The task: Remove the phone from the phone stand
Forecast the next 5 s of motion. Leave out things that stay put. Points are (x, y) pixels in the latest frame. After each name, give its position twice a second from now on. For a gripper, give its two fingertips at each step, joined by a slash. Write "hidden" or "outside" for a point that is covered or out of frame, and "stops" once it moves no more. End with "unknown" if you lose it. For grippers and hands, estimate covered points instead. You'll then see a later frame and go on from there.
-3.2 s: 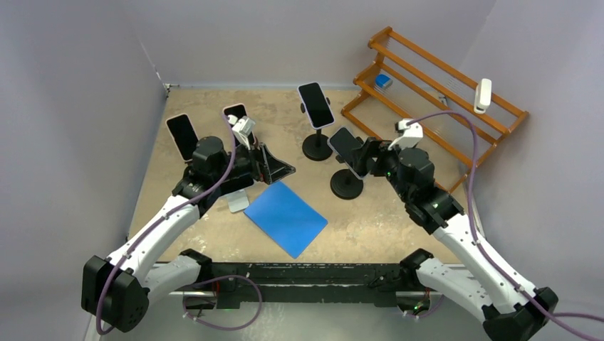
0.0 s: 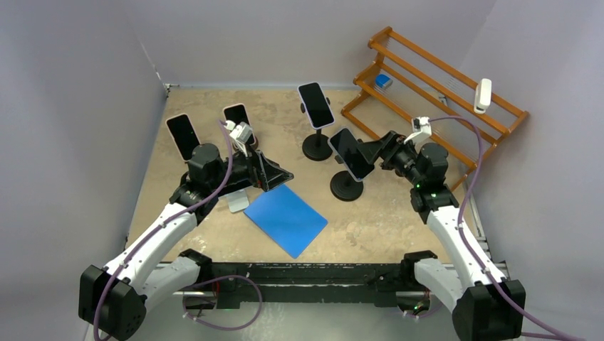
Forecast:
robot's left gripper: (280, 165)/(292, 174) (280, 165)/(292, 175) (280, 165)/(292, 175) (280, 165)/(292, 174) (276, 163)/(291, 172) (276, 155)/(292, 164) (276, 151)/(292, 161) (276, 157)/(291, 170) (280, 161)/(292, 175) stops
robot's right gripper: (359, 144)/(374, 147) (352, 154)/(367, 156) (345, 164)/(361, 164) (354, 153)/(375, 154) (351, 125)/(377, 126) (362, 122)/(393, 129) (367, 140)/(396, 143) (357, 153)/(387, 149) (346, 163)/(375, 160) (343, 165)/(371, 165) (337, 162)/(363, 161)

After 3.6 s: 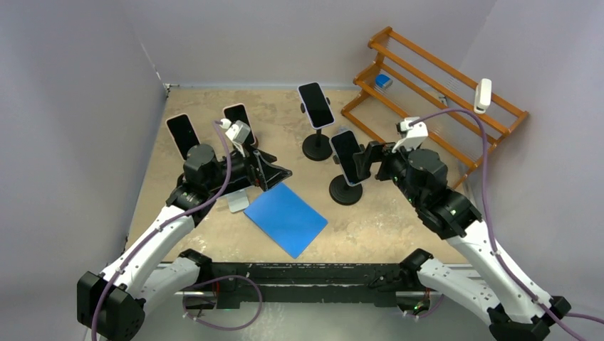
robot's left gripper: (277, 158)/(291, 171) (280, 162)/(292, 176) (282, 164)/(293, 179) (282, 164)/(294, 179) (283, 164)/(294, 180) (283, 165)/(294, 181) (284, 165)/(294, 181) (284, 165)/(295, 181) (284, 165)/(295, 181) (292, 162)/(302, 170) (316, 162)/(324, 162)
robot's right gripper: (354, 154)/(384, 150) (345, 164)/(373, 161) (343, 164)/(370, 164) (337, 161)/(363, 161) (347, 157)/(374, 159) (341, 162)/(366, 163) (337, 166)/(362, 165) (337, 163)/(364, 161) (337, 171)/(365, 167) stops

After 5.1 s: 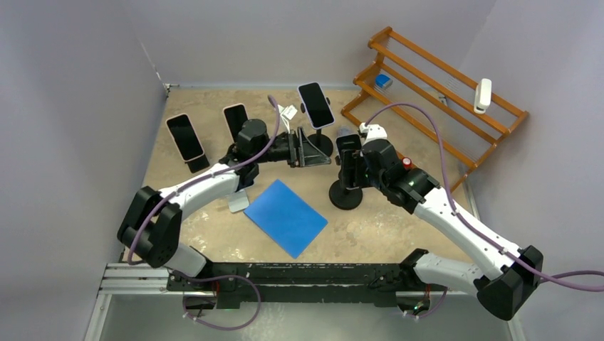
robot's left gripper: (323, 160)/(330, 160) (329, 159)/(337, 157) (338, 158)/(344, 157) (341, 159)/(343, 159) (340, 161)/(341, 161) (337, 162)/(339, 162) stops

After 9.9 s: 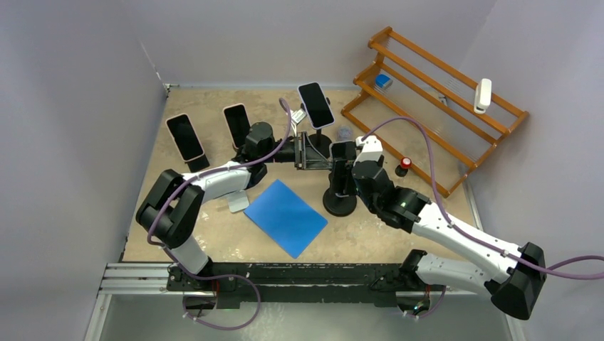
robot's left gripper: (331, 165)/(332, 165) (331, 165)/(332, 165) (330, 166)/(331, 166) (331, 168)/(332, 168) (330, 168)/(331, 168) (329, 169)/(330, 170) (316, 167)/(316, 167) (313, 167)/(321, 166) (303, 154)/(314, 154) (319, 165)/(325, 168) (327, 170)/(331, 173)
robot's right gripper: (331, 174)/(358, 172) (332, 176)/(354, 175) (331, 178)/(352, 177) (330, 180)/(352, 179) (330, 180)/(352, 180) (330, 182)/(350, 182) (333, 184)/(353, 184) (329, 183)/(351, 180) (327, 181)/(349, 176) stops

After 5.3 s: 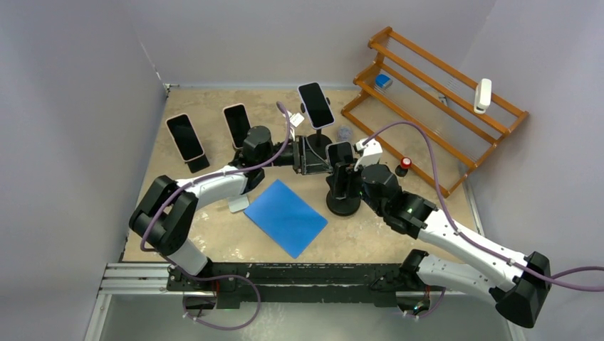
black phone in light case: (343, 170) (344, 170) (344, 170) (345, 168) (346, 170) (347, 170) (348, 171) (350, 175) (348, 180) (345, 187) (345, 178)
black round-base phone stand: (343, 190) (344, 191) (344, 191) (345, 190) (344, 191) (344, 192) (344, 193) (344, 195) (340, 200) (332, 209) (340, 200)
robot's left gripper: (329, 166)/(333, 169) (333, 166)/(334, 167) (334, 165)/(335, 166) (334, 164)/(336, 164) (334, 166)/(337, 166) (334, 168)/(336, 169) (335, 169)/(336, 169) (336, 172)/(337, 172) (336, 174)/(336, 175) (327, 169)/(327, 169) (310, 148)/(314, 150)
robot's right gripper: (329, 177)/(351, 172) (329, 178)/(352, 173) (329, 175)/(357, 170) (330, 173)/(357, 169) (332, 175)/(355, 171) (333, 176)/(356, 173) (332, 177)/(355, 173) (333, 182)/(355, 178) (333, 186)/(352, 182) (329, 194)/(346, 189) (328, 181)/(349, 176)

